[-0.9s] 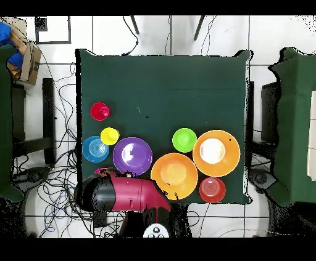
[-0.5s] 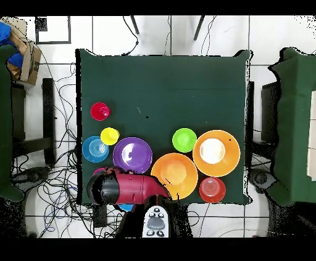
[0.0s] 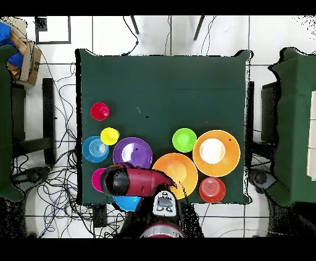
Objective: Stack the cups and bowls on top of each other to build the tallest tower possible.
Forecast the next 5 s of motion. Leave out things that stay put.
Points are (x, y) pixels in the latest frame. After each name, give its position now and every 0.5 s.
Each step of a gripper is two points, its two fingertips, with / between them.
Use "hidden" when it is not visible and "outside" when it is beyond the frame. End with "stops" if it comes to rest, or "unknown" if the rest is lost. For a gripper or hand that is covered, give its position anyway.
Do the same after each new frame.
purple bowl: (132, 157) (136, 156) (147, 151) (151, 149) (153, 147) (155, 143) (156, 138) (157, 133) (158, 125) (158, 116) (157, 109)
small green bowl: (184, 140) (184, 140) (184, 140) (184, 140) (184, 139) (186, 138) (188, 135) (189, 132) (191, 126) stops
gripper: (128, 166)/(138, 167) (142, 160)/(151, 161) (148, 154)/(157, 155) (152, 152)/(160, 152) (154, 150)/(163, 150) (157, 146)/(165, 147) (159, 140)/(167, 141) (161, 130)/(170, 132) (162, 120)/(170, 122) (160, 110)/(168, 113) (159, 105)/(167, 108)

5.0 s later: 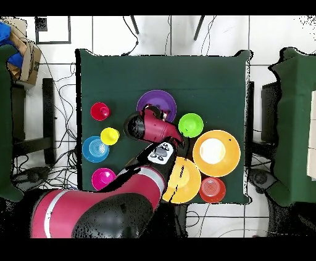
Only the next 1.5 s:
purple bowl: (157, 109) (156, 108) (153, 107) (151, 107)

